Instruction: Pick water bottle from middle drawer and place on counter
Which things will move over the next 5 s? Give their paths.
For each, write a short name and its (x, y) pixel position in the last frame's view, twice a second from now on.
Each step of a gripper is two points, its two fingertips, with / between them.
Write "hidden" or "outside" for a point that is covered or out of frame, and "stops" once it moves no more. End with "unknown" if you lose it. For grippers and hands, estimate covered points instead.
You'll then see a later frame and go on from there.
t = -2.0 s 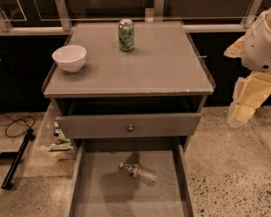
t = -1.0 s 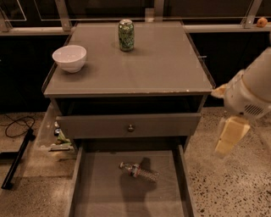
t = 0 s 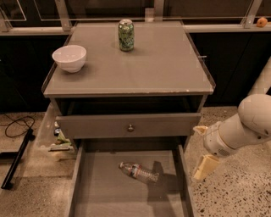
robot gripper: (193, 128)/(196, 180) (191, 131)/(192, 182) (183, 141)/(180, 187) (178, 145)/(174, 190) (172, 150)/(167, 192) (164, 152)/(159, 194) (154, 153)/(149, 194) (151, 155)/(146, 194) (149, 157)/(144, 195) (145, 163)/(141, 188) (144, 166)/(141, 183)

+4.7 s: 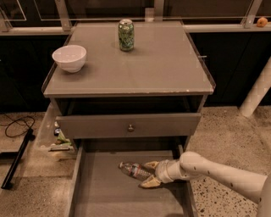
clear plastic water bottle: (140, 173) (140, 173) (141, 173) (145, 171) (152, 168) (157, 161) (162, 155) (166, 145) (166, 129) (168, 106) (168, 94)
robot gripper: (144, 165)/(141, 185) (144, 166)/(141, 182) (145, 166)/(144, 182) (150, 165)/(148, 181) (158, 161)/(156, 178) (163, 154)/(162, 172) (169, 148)/(169, 166) (173, 137)/(173, 157) (174, 120)/(174, 143) (177, 95)/(177, 120) (177, 82)/(177, 108)

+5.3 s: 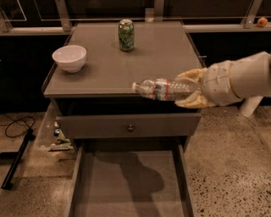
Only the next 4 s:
clear plastic water bottle: (167, 89) (162, 72) (162, 60) (161, 57) (160, 55) (156, 55) (156, 56) (155, 58) (155, 61)
robot gripper: (175, 78)/(175, 103) (172, 62)/(172, 84) (173, 51)/(171, 72) (171, 50)/(168, 68) (169, 49)/(165, 64) (165, 49)/(160, 64) (165, 49)/(160, 64) (164, 51)/(159, 67) (163, 53)/(158, 70)

